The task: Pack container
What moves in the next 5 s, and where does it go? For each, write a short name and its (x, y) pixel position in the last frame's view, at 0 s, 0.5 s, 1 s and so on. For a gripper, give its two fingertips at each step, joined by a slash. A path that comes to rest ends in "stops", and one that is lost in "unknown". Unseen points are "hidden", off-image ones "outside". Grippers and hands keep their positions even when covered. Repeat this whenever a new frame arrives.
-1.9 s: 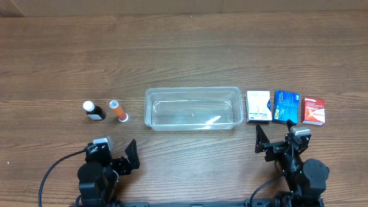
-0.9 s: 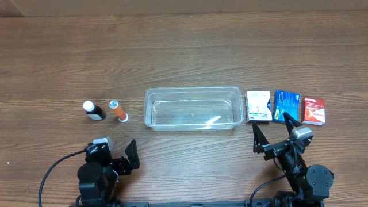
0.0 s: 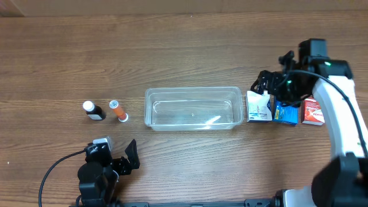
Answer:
white medicine box: (259, 106) (259, 106) (260, 106) (260, 106) (243, 93) (228, 96) (221, 103) (219, 109) stops
blue medicine box: (286, 107) (286, 107) (286, 107) (286, 107) (286, 107) (286, 107) (286, 107) (286, 107) (286, 107) (286, 110) (255, 98)
robot's right gripper: (250, 93)/(276, 100) (250, 99)/(278, 105) (245, 106)/(272, 110) (253, 110)/(270, 113) (245, 95)/(262, 96) (215, 108)/(232, 107) (213, 107)/(235, 107) (249, 79)/(280, 85) (275, 96)/(306, 104) (274, 109)/(298, 115) (270, 91)/(294, 96)

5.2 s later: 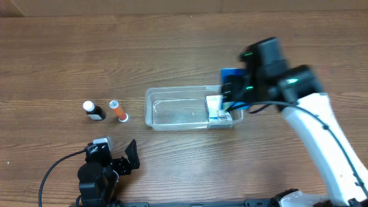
blue medicine box: (235, 89) (215, 99) (199, 108) stops
red medicine box: hidden hidden (313, 111) hidden hidden hidden (311, 112) (287, 110) (206, 97) (175, 107) (174, 109)
robot's right gripper: (227, 94)/(250, 93) (191, 109)/(210, 107) (189, 111)/(215, 110) (237, 71)/(269, 79) (316, 90)/(349, 104) (304, 104)/(336, 110) (301, 112)/(328, 117) (283, 107)/(300, 114) (192, 101)/(210, 98) (169, 108)/(185, 106) (167, 110)/(187, 108)

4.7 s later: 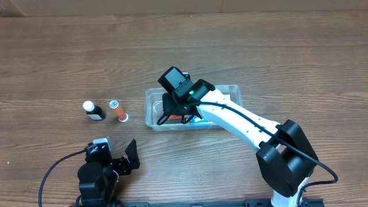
dark bottle with white cap: (94, 111) (94, 111) (94, 111) (94, 111) hidden (94, 111) (93, 112) (93, 92) (138, 97) (156, 102) (154, 101)
robot's left gripper: (107, 146)/(134, 141) (107, 146)/(134, 141) (107, 146)/(134, 141) (93, 134)/(124, 129) (77, 96)/(113, 91) (68, 113)/(96, 99) (85, 113)/(97, 108) (82, 93)/(91, 90) (142, 91)/(150, 92) (152, 99)/(158, 98) (150, 95)/(158, 97)
robot's right gripper: (169, 109)/(185, 107) (170, 107)/(191, 104) (286, 61)/(320, 77) (289, 67)/(323, 85) stops

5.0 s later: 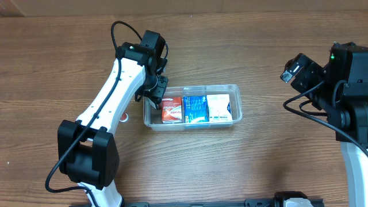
orange tube: (119, 111) (119, 111) (119, 111) (119, 111) (118, 112) (119, 112) (128, 96) (147, 102) (154, 112) stops
robot's left gripper: (150, 95)/(158, 97) (154, 93)/(163, 97) (107, 85)/(135, 83) (97, 100)/(116, 95) (113, 109)/(130, 107) (116, 111)/(124, 110) (108, 86)/(116, 85) (153, 103)/(160, 104) (150, 115)/(156, 117) (151, 113)/(157, 114) (148, 113)/(162, 116)

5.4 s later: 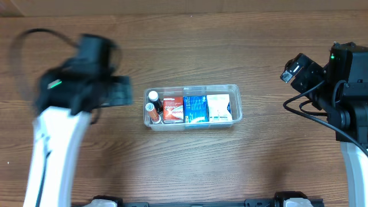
robot's left gripper: (94, 97)/(127, 93) (55, 108)/(98, 94) (61, 104)/(101, 92) (63, 103)/(103, 91) (63, 103)/(103, 90) (63, 103)/(103, 90) (60, 116)/(105, 113) (104, 131)/(136, 136) (115, 134)/(144, 139) stops
robot's right gripper: (289, 67)/(323, 85) (289, 67)/(323, 85) (294, 79)/(333, 92) (269, 132)/(302, 136) (262, 138)/(291, 142) stops

